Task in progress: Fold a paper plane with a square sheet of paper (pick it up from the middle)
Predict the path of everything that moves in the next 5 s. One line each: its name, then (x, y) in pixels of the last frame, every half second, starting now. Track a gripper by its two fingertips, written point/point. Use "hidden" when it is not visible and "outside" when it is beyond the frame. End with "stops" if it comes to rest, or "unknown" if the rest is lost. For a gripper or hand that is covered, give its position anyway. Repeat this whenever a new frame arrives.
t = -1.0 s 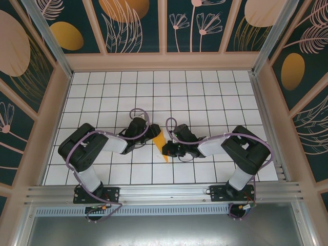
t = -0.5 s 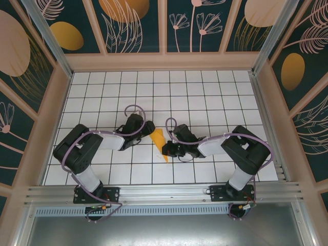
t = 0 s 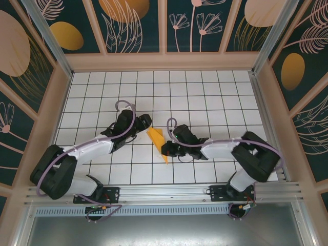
robot's left gripper: (143, 121)/(149, 118) (153, 131)/(164, 128) (150, 136)/(162, 134) (148, 137)/(154, 135) (146, 136)/(159, 133) (153, 134)/(167, 131) (148, 138)/(152, 137) (148, 139)/(151, 138) (147, 139)/(151, 138) (146, 140)/(147, 140) (144, 141)/(145, 141)
robot's right gripper: (161, 151)/(161, 151) (178, 142)/(182, 143) (179, 142)/(183, 144) (174, 145)/(179, 147) (170, 145)/(176, 146) (172, 146)/(178, 147) (168, 147)/(174, 148) (161, 146)/(168, 147) (158, 149)/(163, 149) (157, 149)/(161, 149) (151, 149)/(157, 148)

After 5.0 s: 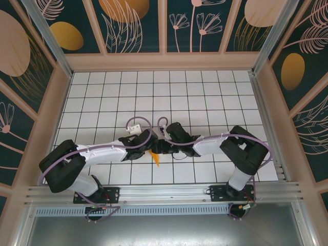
orange folded paper: (153, 145) (155, 142) (156, 139) (164, 132) (169, 126) (166, 125) stops
robot's left gripper: (144, 141)/(145, 141) (144, 141)/(144, 141) (143, 139)/(149, 137) (137, 137)/(144, 133) (137, 137)/(144, 133) (137, 138)/(144, 133) (134, 138)/(142, 134) (109, 131)/(122, 124) (80, 129)/(98, 121) (86, 119)/(105, 115) (82, 114)/(100, 109)
robot's right gripper: (151, 149)/(157, 148) (152, 149)/(155, 148) (156, 146)/(157, 146) (169, 127)/(170, 127) (170, 130)/(174, 130) (168, 129)/(172, 129) (163, 122)/(173, 121) (206, 105)/(220, 108) (227, 116)/(240, 120) (222, 114)/(234, 115) (222, 111)/(239, 114)

